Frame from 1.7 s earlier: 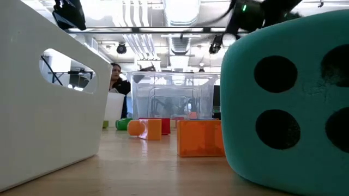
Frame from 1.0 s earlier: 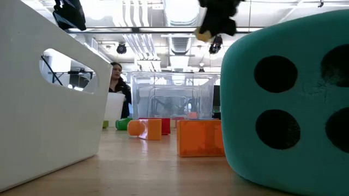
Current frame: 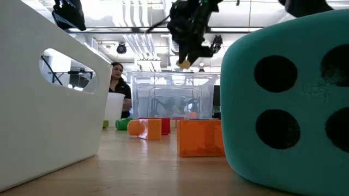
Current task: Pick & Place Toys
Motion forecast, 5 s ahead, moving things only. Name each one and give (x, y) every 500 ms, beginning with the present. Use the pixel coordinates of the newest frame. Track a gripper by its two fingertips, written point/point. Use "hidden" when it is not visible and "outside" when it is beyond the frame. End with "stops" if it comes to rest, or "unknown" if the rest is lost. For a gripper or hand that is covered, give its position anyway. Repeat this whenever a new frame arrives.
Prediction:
small wooden block: (184, 64) (177, 74) (170, 84) (169, 95) (173, 105) (175, 111) (175, 113) stops
robot's right gripper: (181, 65)/(185, 68) (173, 82)/(179, 85) (163, 84)/(170, 87) (162, 94)/(169, 97) (168, 106)/(175, 108) (171, 114)/(179, 115) (172, 114)/(179, 116) (167, 113)/(184, 117) (166, 110)/(185, 115) (165, 90)/(183, 97) (177, 48)/(191, 59)

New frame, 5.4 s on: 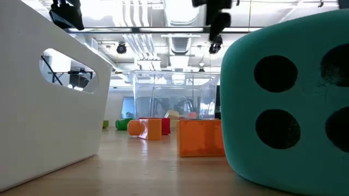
robot's left gripper: (81, 27)/(77, 4) (80, 27)/(77, 4) (79, 26)/(74, 2) (75, 24)/outside (75, 24)/outside (72, 24)/outside (72, 23)/outside (71, 23)/outside (72, 20)/outside (82, 22)/outside (122, 2)/outside
robot's right gripper: (210, 24)/(212, 40) (233, 45)/(255, 51) (239, 79)/(268, 83) (255, 98)/(286, 102) (255, 109)/(285, 112) (257, 122)/(288, 125) (263, 130)/(289, 133) (261, 128)/(286, 131) (252, 100)/(273, 106) (253, 75)/(269, 85) (243, 32)/(250, 43)

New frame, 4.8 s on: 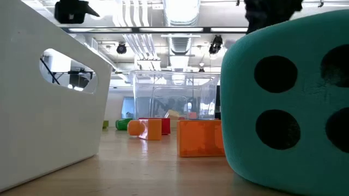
grey translucent toy piece: hidden (233, 19) (211, 4) (195, 0) hidden hidden hidden hidden hidden hidden hidden
robot's left gripper: (100, 14)/outside outside outside outside outside outside outside outside outside outside outside
robot's right gripper: (245, 46)/(254, 58) (236, 19)/(239, 28) (214, 3)/(215, 12) outside/(197, 3) outside/(190, 1) outside outside outside outside outside outside

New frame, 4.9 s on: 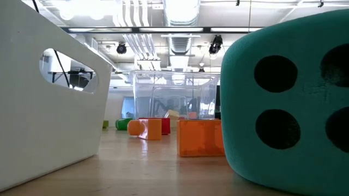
white plastic basket: (46, 98) (46, 98) (46, 98) (46, 98) (54, 97) stops
robot's right gripper: outside outside/(239, 12) outside/(248, 12) outside/(240, 10) stops

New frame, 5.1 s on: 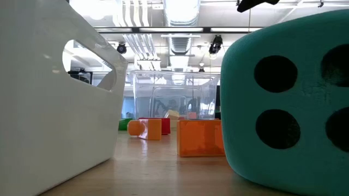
robot's left gripper: outside outside outside outside outside outside (17, 66)/outside (44, 33)/(44, 32) outside outside outside

